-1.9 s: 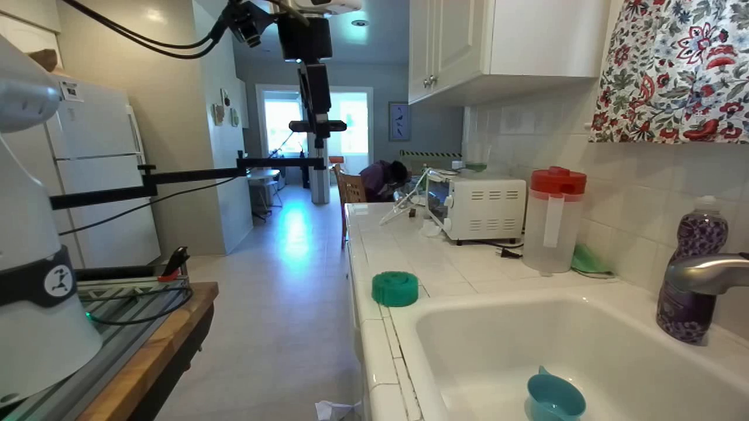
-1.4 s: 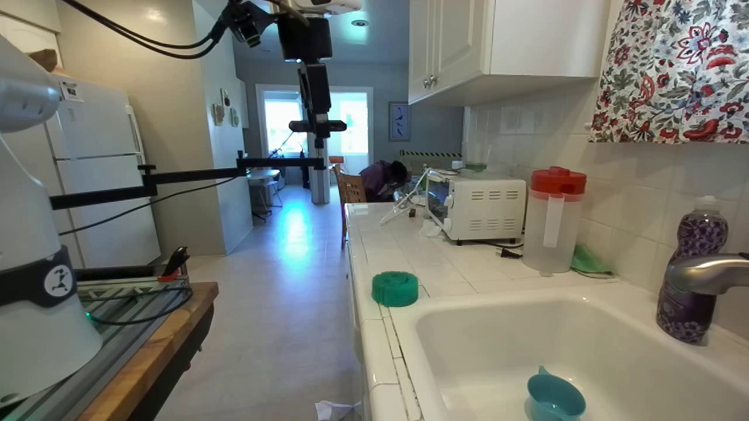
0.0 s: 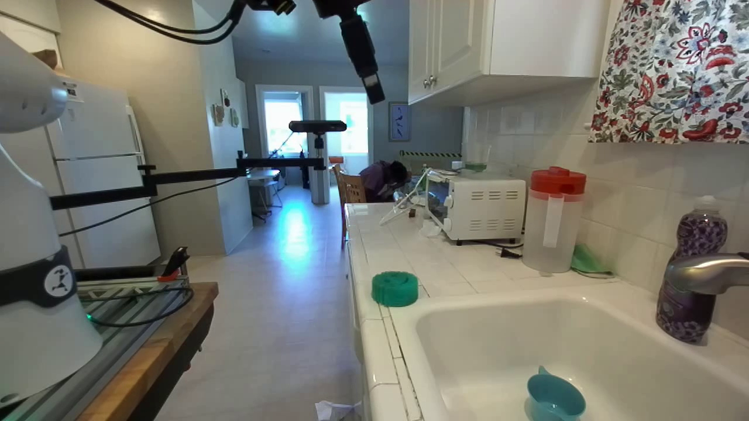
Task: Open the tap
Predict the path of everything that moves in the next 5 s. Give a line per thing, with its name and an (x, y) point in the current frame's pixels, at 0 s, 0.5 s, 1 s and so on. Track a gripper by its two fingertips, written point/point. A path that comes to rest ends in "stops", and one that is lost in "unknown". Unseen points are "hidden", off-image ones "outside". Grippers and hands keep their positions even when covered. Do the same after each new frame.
black robot gripper: (378, 102)/(371, 98) (472, 74)/(464, 71) (566, 46)/(557, 44) (644, 23)/(633, 22) (654, 20)/(644, 19) outside outside outside outside outside outside

